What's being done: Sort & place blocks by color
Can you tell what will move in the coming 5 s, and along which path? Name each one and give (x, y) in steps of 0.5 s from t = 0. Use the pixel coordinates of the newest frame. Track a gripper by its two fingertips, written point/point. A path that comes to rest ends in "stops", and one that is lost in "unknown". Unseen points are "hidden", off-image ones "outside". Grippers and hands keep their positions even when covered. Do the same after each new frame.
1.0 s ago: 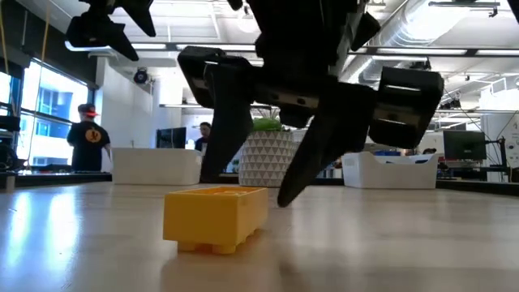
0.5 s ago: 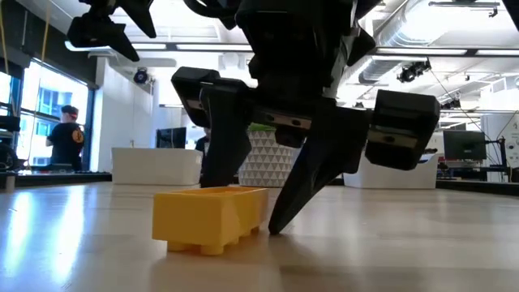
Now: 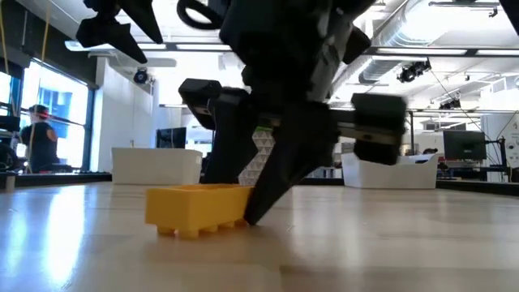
yellow toy block: (200, 210) (193, 162) (186, 114) (184, 81) (187, 72) (188, 68) (185, 84) (174, 118) hidden hidden hidden
robot's left gripper: (147, 62)/(160, 45) (154, 76)/(169, 70) (149, 93)/(162, 87) (168, 81)/(178, 66) (178, 77)/(187, 61) (189, 79)/(196, 65) (191, 78)/(193, 74) (171, 111)/(176, 109) (171, 113)/(181, 106) (163, 96)/(169, 83) (150, 83)/(148, 66)
robot's right gripper: (252, 220)/(225, 210) (218, 183)/(210, 177) (191, 115)/(193, 114) (196, 89)/(200, 88) (198, 81)/(204, 80) (197, 76)/(203, 75) (200, 79)/(210, 79) (202, 81)/(216, 79) (202, 78)/(216, 75) (218, 73)/(232, 75) (232, 87)/(245, 93)

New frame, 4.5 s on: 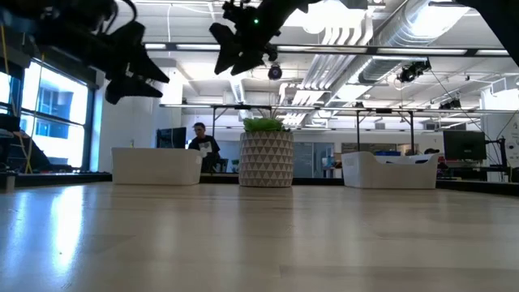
robot's left gripper: (163, 96)/(169, 83) (150, 83)/(148, 66) (144, 87)/(143, 70) (144, 88)/(143, 73) stops
robot's right gripper: (218, 73)/(232, 75) (232, 87)/(245, 93) (269, 85)/(280, 88) (331, 80)/(341, 87) (375, 104)/(383, 114) (390, 96)/(395, 109) (401, 110)/(407, 123) stops

